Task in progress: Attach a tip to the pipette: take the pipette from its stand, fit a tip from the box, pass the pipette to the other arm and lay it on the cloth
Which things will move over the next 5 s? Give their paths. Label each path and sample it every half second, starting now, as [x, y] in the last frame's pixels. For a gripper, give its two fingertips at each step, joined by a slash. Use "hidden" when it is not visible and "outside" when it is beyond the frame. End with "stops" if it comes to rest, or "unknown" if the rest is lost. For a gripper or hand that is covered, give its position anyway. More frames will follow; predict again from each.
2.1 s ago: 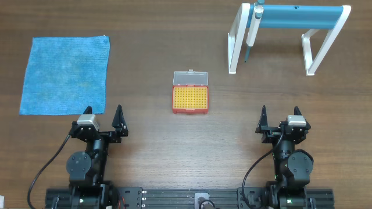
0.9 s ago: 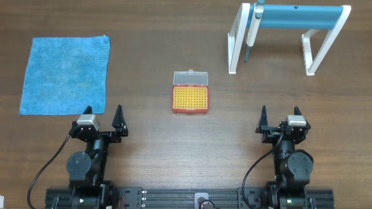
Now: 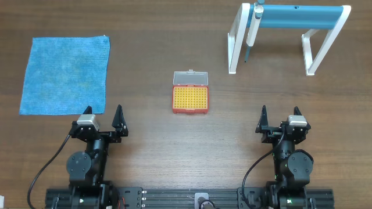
white and blue pipette: [253, 29] [253, 29] [253, 29] [253, 29] [253, 29] [254, 29] [254, 29] [257, 29] [263, 28] [264, 27] [240, 39]
right gripper: [264, 105]/[296, 106] [263, 102]/[295, 103] [254, 81]/[285, 83] [247, 48]/[277, 49] [245, 41]/[275, 42] [244, 36]/[274, 37] [246, 35]/[275, 36] [249, 33]/[274, 34] [254, 30]/[270, 31] [254, 27]/[268, 28] [229, 37]/[244, 38]

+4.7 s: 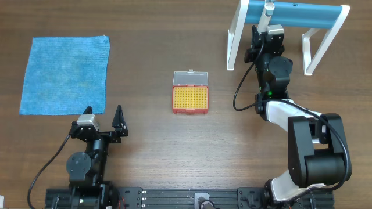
white and blue pipette: [263, 27] [224, 46] [187, 76] [186, 73] [185, 73] [185, 73] [185, 73] [184, 72] [184, 72] [183, 70] [183, 67]
right gripper: [254, 26]/[268, 27] [212, 45]/[228, 45] [177, 80]/[191, 76] [176, 77]/[191, 73] [176, 76]/[191, 73] [176, 77]/[190, 73] [175, 77]/[190, 73] [175, 77]/[189, 73] [174, 76]/[189, 73] [174, 73]/[189, 71] [173, 71]/[188, 68]

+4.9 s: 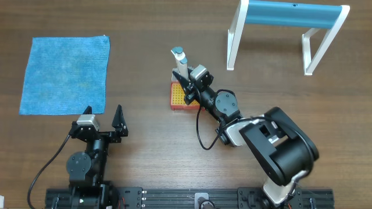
white and blue pipette: [183, 68] [186, 65] [189, 63] [187, 68] [182, 78] [177, 87] [173, 93] [172, 94] [172, 95] [170, 97] [149, 104]
yellow pipette tip: hidden hidden [196, 109] [191, 117] [183, 130] [180, 143] [182, 150] [182, 151] [183, 152] [181, 152] [172, 148]
left gripper: [90, 106]/[120, 105] [90, 106]/[120, 105] [90, 106]/[120, 105] [102, 105]/[126, 106] [123, 103]/[137, 108] [144, 90]/[149, 98] [165, 78]/[165, 84] [177, 84]/[176, 88] [177, 82]/[176, 85] [176, 83]/[174, 86] [155, 95]/[151, 98]
right gripper: [173, 71]/[188, 68] [176, 71]/[190, 68] [178, 71]/[193, 69] [176, 77]/[188, 76] [170, 87]/[177, 88] [165, 97]/[169, 99] [162, 105]/[167, 105] [161, 107]/[166, 107] [161, 107]/[166, 108] [167, 107]/[171, 111] [192, 109]/[195, 112]

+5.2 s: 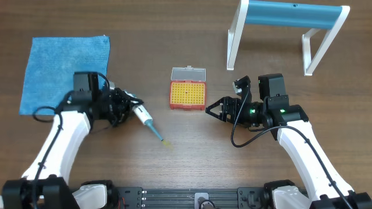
white and blue pipette: [136, 108] [60, 58] [34, 49] [50, 49] [55, 57] [59, 63] stops
yellow pipette tip: [168, 145] [105, 112] hidden hidden hidden hidden hidden [57, 104] stops
left gripper: [143, 102]/[138, 105] [65, 50]/[57, 55] [38, 42]/[28, 43] [55, 42]/[45, 42] [61, 49]/[50, 49] [64, 54]/[54, 56] [58, 53]/[52, 64] [51, 51]/[49, 73] [58, 120]/[82, 125] [61, 153]/[100, 150] [60, 152]/[100, 149]
right gripper: [206, 110]/[209, 111] [210, 108]/[213, 110] [202, 112]/[206, 115] [194, 110]/[197, 115] [197, 112]/[200, 117] [203, 112]/[209, 116] [222, 102]/[241, 105] [241, 92]/[274, 93] [253, 103]/[289, 102] [263, 132]/[297, 132] [265, 140]/[298, 140]

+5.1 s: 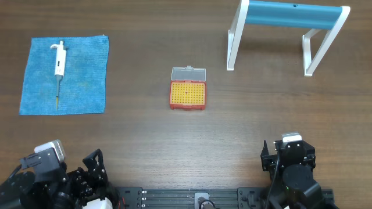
left gripper: [60, 152]/[100, 149] [53, 95]/[98, 93] [71, 96]/[108, 97] [86, 104]/[118, 103] [90, 106]/[120, 105] stops
right gripper: [265, 140]/[298, 140] [265, 140]/[298, 140] [265, 140]/[298, 140] [265, 140]/[298, 140] [265, 140]/[298, 140] [269, 121]/[304, 122] [274, 96]/[307, 98] [262, 106]/[292, 105] stops

